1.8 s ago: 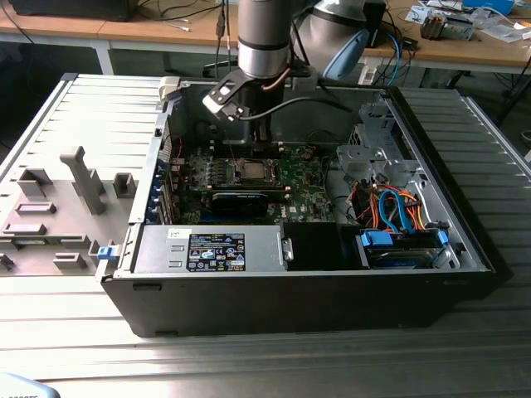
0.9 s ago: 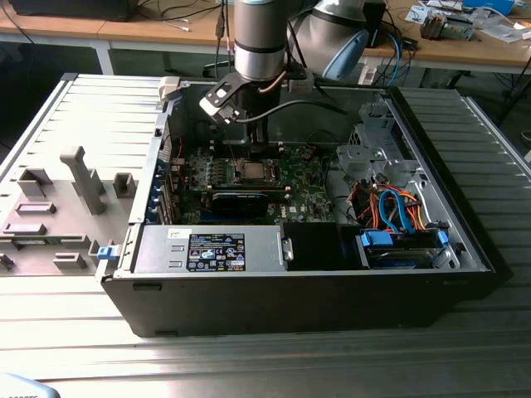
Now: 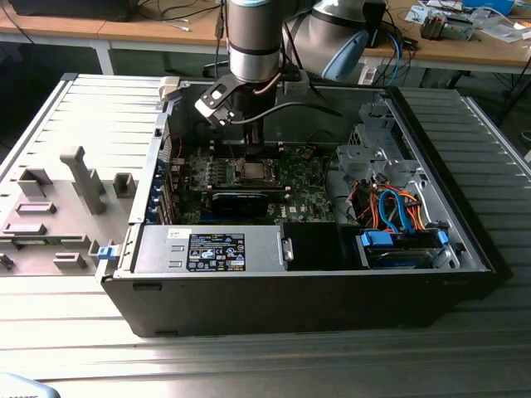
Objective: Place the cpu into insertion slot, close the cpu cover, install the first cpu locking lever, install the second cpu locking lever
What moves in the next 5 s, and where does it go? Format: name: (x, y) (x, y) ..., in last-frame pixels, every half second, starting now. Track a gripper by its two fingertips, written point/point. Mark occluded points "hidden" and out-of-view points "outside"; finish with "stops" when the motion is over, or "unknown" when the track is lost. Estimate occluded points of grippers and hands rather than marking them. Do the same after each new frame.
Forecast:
metal CPU socket cover: (237, 167) (237, 167) (238, 167) (238, 167) (247, 170) (251, 171) stops
gripper: (251, 161)/(251, 161) (250, 163)/(250, 163) (247, 166)/(247, 166) (245, 169)/(245, 169) (245, 170)/(245, 170) (249, 169)/(249, 169) (253, 168)/(253, 167) (254, 166)/(254, 166) stops

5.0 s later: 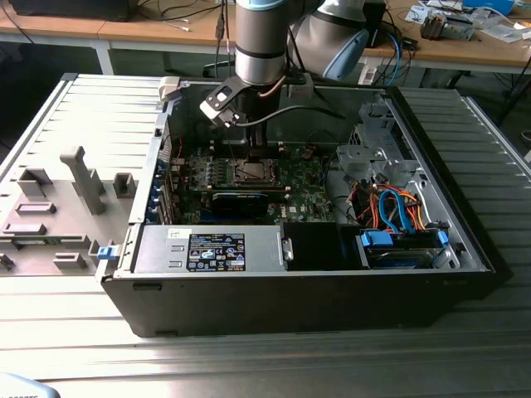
gripper: (254, 162)/(254, 162) (254, 159)/(254, 159) (254, 157)/(254, 157) (254, 154)/(254, 154) (254, 151)/(254, 151) stops

